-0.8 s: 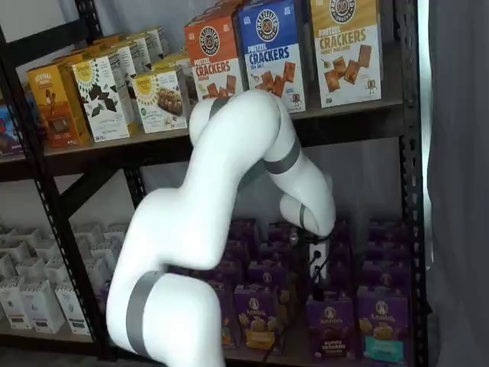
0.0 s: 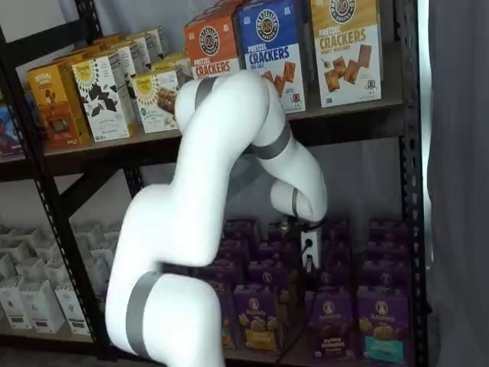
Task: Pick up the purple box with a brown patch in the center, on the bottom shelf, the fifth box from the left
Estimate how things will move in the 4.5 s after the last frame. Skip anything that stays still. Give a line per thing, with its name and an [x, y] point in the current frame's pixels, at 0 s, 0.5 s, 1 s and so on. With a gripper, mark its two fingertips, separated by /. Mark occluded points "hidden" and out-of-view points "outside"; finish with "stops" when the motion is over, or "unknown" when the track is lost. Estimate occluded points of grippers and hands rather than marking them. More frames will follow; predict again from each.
purple Bunny Grahams box with brown patch: [331, 325] [331, 325] [331, 325] [331, 325] [331, 325] [330, 324] [330, 323] [328, 322] [318, 323] [301, 327]
gripper: [312, 287]/[315, 263] [315, 298]/[318, 274] [320, 302]/[323, 280] [325, 309]/[327, 286] [328, 310]/[329, 291] [327, 309]/[328, 295] [326, 310]/[327, 299] [325, 308]/[326, 299] [317, 309]/[318, 299] [299, 314]/[300, 304]

